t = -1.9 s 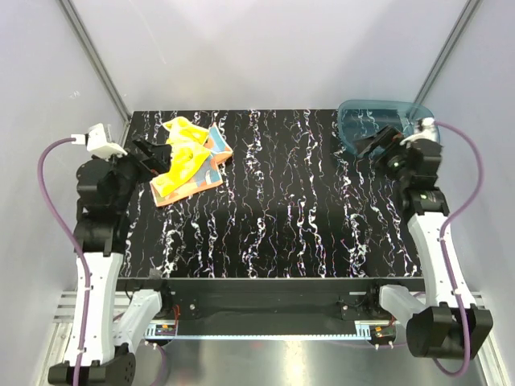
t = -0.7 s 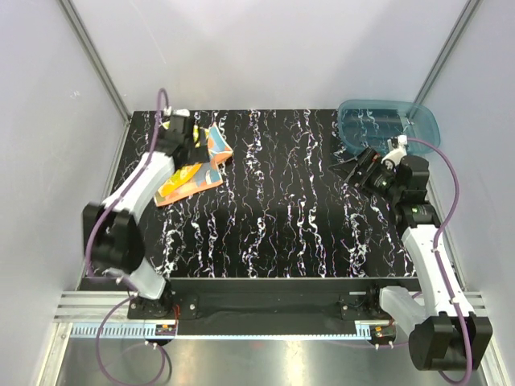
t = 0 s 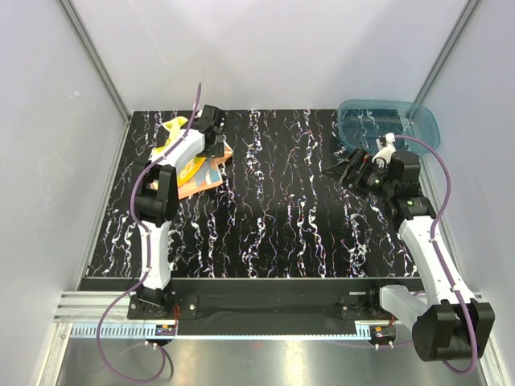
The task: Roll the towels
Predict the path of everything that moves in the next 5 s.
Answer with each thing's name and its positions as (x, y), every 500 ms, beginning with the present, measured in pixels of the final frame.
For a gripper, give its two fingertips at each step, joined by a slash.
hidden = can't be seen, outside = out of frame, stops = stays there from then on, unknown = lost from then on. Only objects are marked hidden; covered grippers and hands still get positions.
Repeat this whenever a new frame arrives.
yellow crocodile towel: (180, 157) (174, 156) (169, 156) (166, 156) (166, 156) (166, 156) (166, 156) (168, 152) (215, 171) (240, 201) (243, 205)
orange and blue checked towel: (193, 167) (187, 165) (183, 165) (180, 165) (179, 166) (179, 166) (179, 166) (179, 166) (184, 170) (192, 176) (193, 177)
robot's left gripper: (187, 157)/(211, 156) (180, 159)/(199, 157) (176, 158)/(195, 156) (171, 159)/(192, 155) (166, 159)/(187, 151) (172, 156)/(179, 153) (179, 153)/(179, 153) (174, 131)/(174, 131) (234, 150)/(234, 150) (262, 183)/(289, 190) (181, 180)/(207, 174)
robot's right gripper: (323, 172)/(339, 181) (321, 174)/(337, 182) (319, 175)/(335, 183) (317, 175)/(333, 183) (315, 177)/(331, 185) (314, 178)/(330, 186) (313, 179)/(330, 187) (316, 175)/(334, 183) (332, 174)/(352, 184) (334, 182)/(355, 194) (297, 195)/(316, 206)

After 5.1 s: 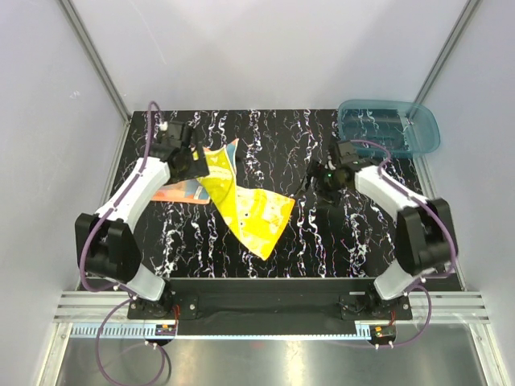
yellow crocodile towel: (243, 205) (243, 205) (243, 205) (259, 191) (306, 177) (313, 180) (313, 180) (313, 180) (314, 182) (311, 191) (303, 212)
orange and blue checked towel: (193, 177) (193, 177) (193, 177) (191, 176) (181, 173) (166, 175) stops
robot's left gripper: (178, 181)/(204, 175) (166, 182)/(189, 172) (164, 190)/(185, 179) (166, 190)/(185, 179) (152, 189)/(170, 177) (160, 176)/(181, 166) (238, 163)/(259, 162) (252, 174)/(269, 173) (272, 175)/(272, 175) (272, 201)/(272, 201) (239, 240)/(260, 259)
robot's right gripper: (296, 195)/(315, 205) (284, 198)/(299, 205) (289, 203)/(289, 203) (295, 186)/(295, 186) (344, 159)/(344, 159) (344, 171)/(344, 171) (342, 176)/(342, 176) stops

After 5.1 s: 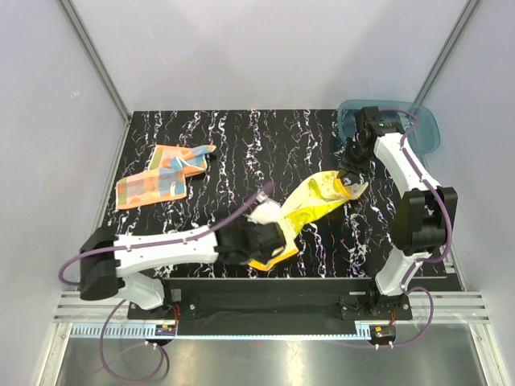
yellow crocodile towel: (301, 216) (301, 216) (301, 216) (301, 217) (299, 215) (295, 207) (284, 220) (275, 231) (275, 213) (273, 208) (273, 209)
robot's left gripper: (235, 234)/(261, 247) (221, 247)/(245, 248) (227, 252)/(246, 252) (247, 248)/(248, 248) (238, 247)/(238, 247) (220, 223)/(220, 223) (187, 212)/(187, 212) (203, 200)/(203, 200) (213, 175)/(213, 175) (191, 170)/(212, 171) (185, 225)/(205, 218)
robot's right gripper: (339, 177)/(339, 177) (339, 178)/(339, 178) (339, 178)/(339, 178) (339, 179)/(339, 179) (340, 177)/(340, 177) (348, 162)/(348, 162) (368, 189)/(368, 189) (345, 201)/(345, 201) (345, 183)/(345, 183) (339, 166)/(355, 174) (343, 172)/(360, 181)

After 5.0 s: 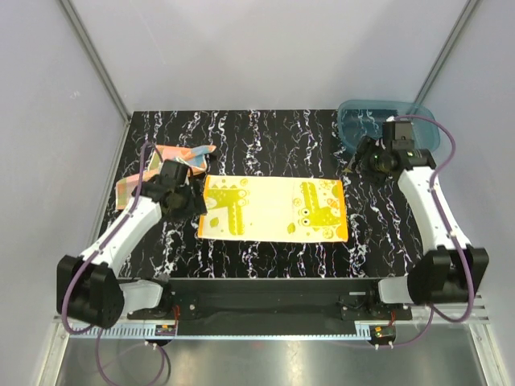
yellow crocodile towel: (273, 209) (273, 209) (273, 209) (273, 209) (273, 210) (273, 210) (273, 210) (273, 210) (273, 210) (272, 212) (271, 220)
robot's left gripper: (184, 218)/(204, 212) (188, 246)/(203, 237) (193, 238)/(205, 230) (201, 234)/(204, 231) (202, 230)/(203, 230) (208, 226)/(208, 226) (210, 225)/(210, 225) (211, 222)/(211, 222) (210, 225)/(210, 224) (206, 227)/(206, 227) (199, 238)/(200, 237)
robot's right gripper: (344, 169)/(361, 178) (332, 180)/(347, 190) (330, 183)/(349, 193) (330, 183)/(348, 194) (331, 194)/(349, 206) (336, 227)/(349, 237) (337, 229)/(350, 239) (340, 237)/(350, 245) (342, 241)/(342, 241) (338, 230)/(338, 230) (343, 234)/(343, 234)

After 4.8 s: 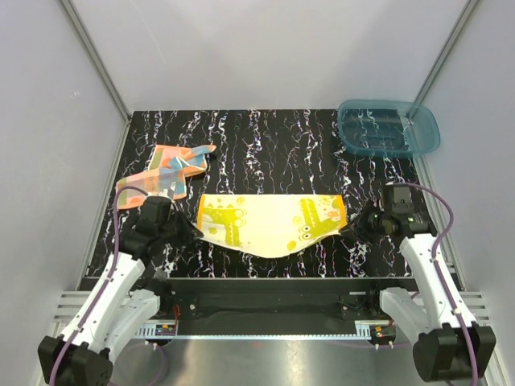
yellow crocodile towel: (271, 221) (272, 218) (272, 215) (271, 213) (270, 211) (270, 211) (270, 211) (271, 211) (276, 211) stops
robot's left gripper: (201, 234)/(201, 234) (199, 235)/(200, 235) (202, 210)/(203, 209) (199, 200)/(199, 200) (199, 198)/(202, 197) (187, 193)/(200, 189) (193, 199)/(204, 196) (200, 228)/(209, 223) (198, 227)/(208, 222) (196, 225)/(205, 220) (199, 204)/(209, 200)
robot's right gripper: (342, 232)/(342, 232) (341, 229)/(341, 229) (342, 208)/(342, 208) (340, 201)/(340, 201) (339, 200)/(340, 201) (334, 176)/(354, 189) (327, 195)/(333, 199) (334, 219)/(340, 223) (340, 220)/(349, 225) (340, 199)/(360, 209) (356, 203)/(377, 218)

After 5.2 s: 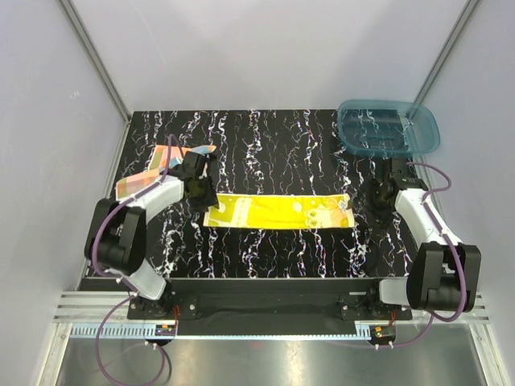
yellow crocodile towel: (278, 211) (267, 209) (266, 209) (266, 209) (268, 208) (273, 207) (277, 207) (266, 206) (255, 207) (249, 208) (248, 209)
robot's left gripper: (208, 209)/(218, 206) (198, 206)/(205, 202) (191, 206)/(203, 200) (179, 183)/(193, 178) (179, 188)/(194, 184) (180, 187)/(195, 183) (179, 215)/(194, 211) stops
robot's right gripper: (349, 208)/(369, 223) (341, 211)/(360, 227) (334, 221)/(347, 235) (332, 219)/(339, 228) (343, 218)/(344, 220) (349, 209)/(349, 209) (353, 193)/(353, 193) (301, 177)/(301, 177) (254, 185)/(254, 185) (237, 191)/(237, 191) (219, 211)/(221, 211)

